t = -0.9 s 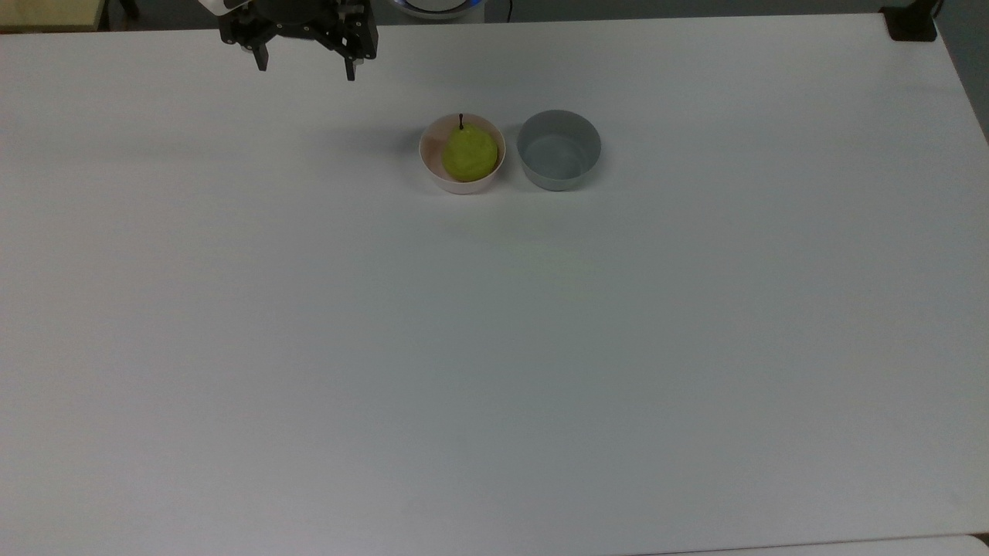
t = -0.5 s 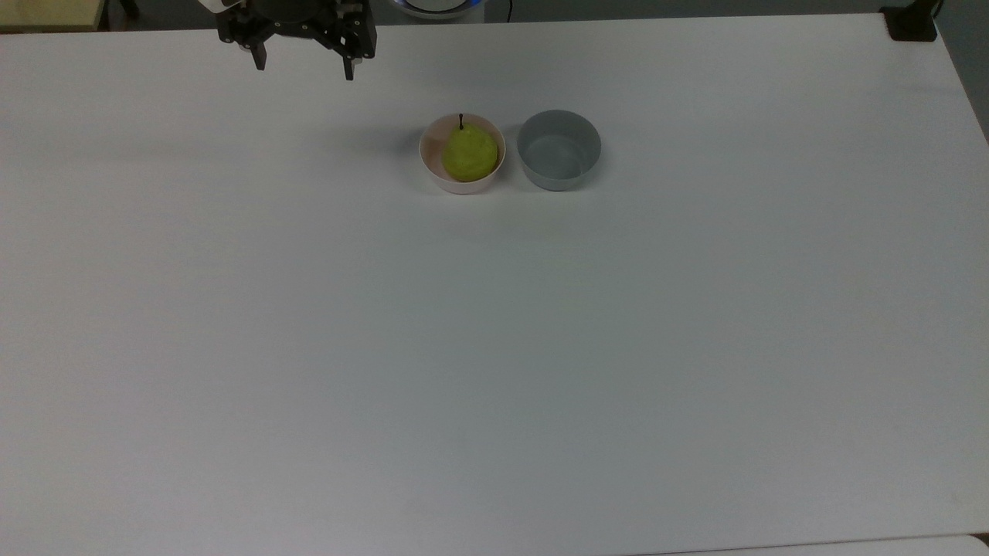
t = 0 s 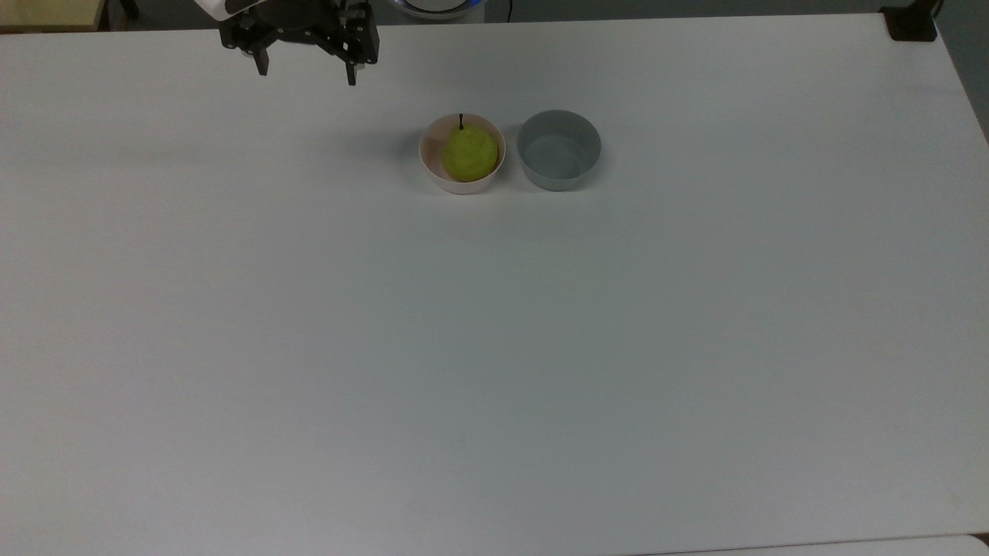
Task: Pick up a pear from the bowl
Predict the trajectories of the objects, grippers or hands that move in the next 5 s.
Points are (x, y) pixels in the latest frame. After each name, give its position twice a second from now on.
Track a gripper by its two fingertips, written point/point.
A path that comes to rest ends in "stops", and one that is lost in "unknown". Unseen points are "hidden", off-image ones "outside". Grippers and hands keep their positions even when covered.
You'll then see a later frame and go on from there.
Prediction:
green pear: (470, 151) (470, 151) (470, 151) (470, 151) (470, 151) (470, 151) (470, 150) (449, 104) (360, 106) (308, 134) (317, 187)
gripper: (272, 69)/(350, 79) (365, 78)/(443, 76) (418, 78)/(491, 69) (428, 108)/(491, 91) (437, 150)/(489, 134) (448, 162)/(496, 146) (451, 160)/(495, 146) (425, 109)/(475, 93) (336, 105)/(392, 97) (275, 134)/(331, 131) (292, 189)/(344, 186)

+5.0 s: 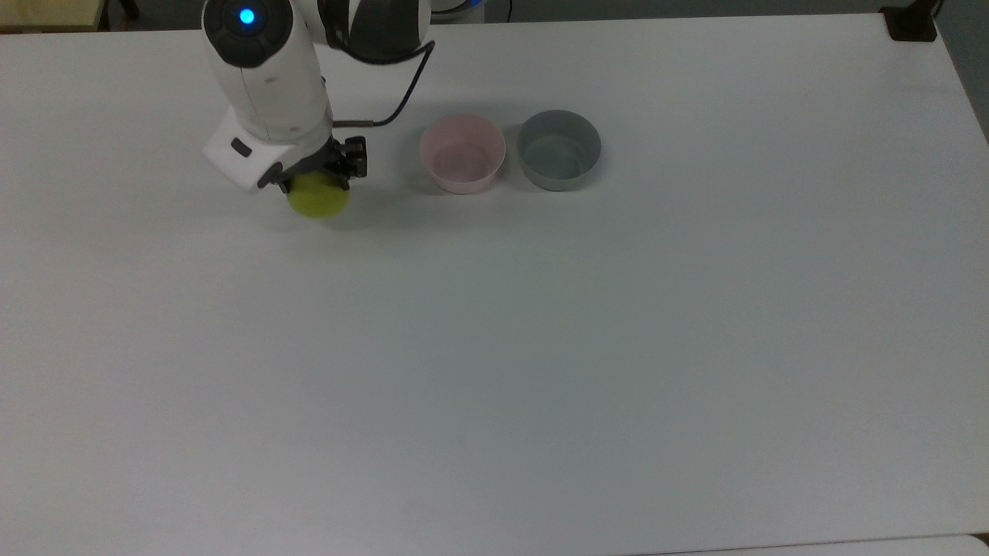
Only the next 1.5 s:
green pear: (317, 187) (325, 205) stops
gripper: (291, 188)/(344, 185) (294, 205)/(357, 201) (276, 189)/(347, 188) (257, 67)/(337, 69)

